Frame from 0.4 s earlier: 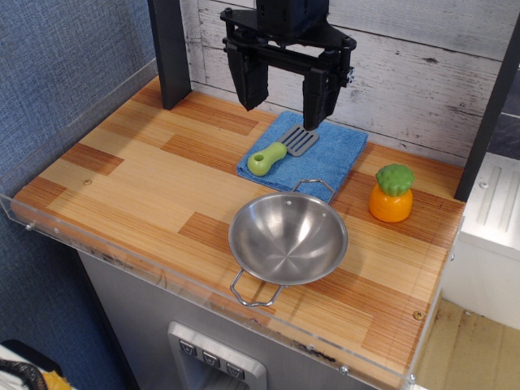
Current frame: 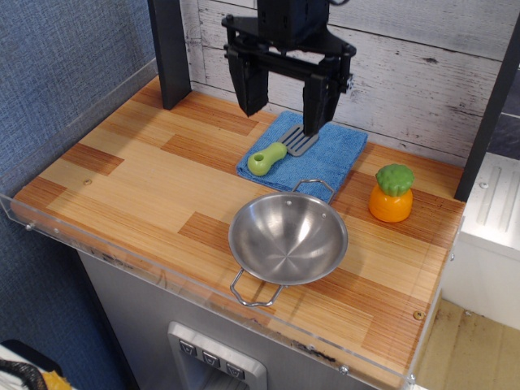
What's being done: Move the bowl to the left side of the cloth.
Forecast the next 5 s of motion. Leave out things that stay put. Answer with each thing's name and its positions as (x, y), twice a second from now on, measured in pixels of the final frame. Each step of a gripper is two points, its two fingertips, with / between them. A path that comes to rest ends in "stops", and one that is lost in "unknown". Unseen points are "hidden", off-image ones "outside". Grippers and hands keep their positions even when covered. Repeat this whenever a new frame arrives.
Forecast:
silver metal bowl: (288, 240) (288, 240) (288, 240) (286, 239) (280, 236) (271, 231) (265, 227) (260, 219) (224, 164) (190, 114) (191, 121)
black robot gripper: (253, 113)/(313, 134) (262, 159)/(322, 183) (271, 204)/(331, 233) (280, 243)/(337, 273) (290, 253)/(329, 274) (299, 260)/(320, 273) (298, 256)/(312, 266) (293, 235)/(305, 245) (244, 158)/(257, 164) (199, 89)/(212, 93) (201, 97)/(211, 102)

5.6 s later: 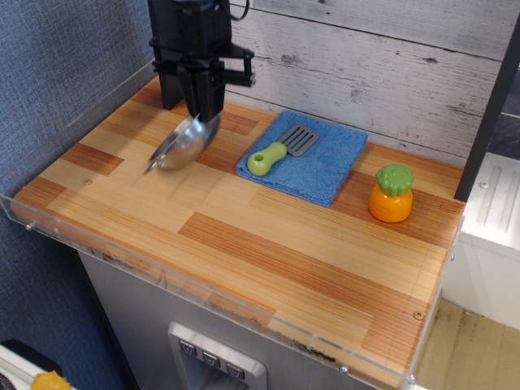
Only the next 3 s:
silver metal bowl: (185, 141) (167, 145) stops
black robot gripper: (195, 116)/(206, 121) (192, 137)/(204, 141) (191, 149)/(210, 154) (186, 149)/(223, 154) (193, 97)/(246, 109) (230, 90)/(282, 108) (227, 93)/(280, 114)

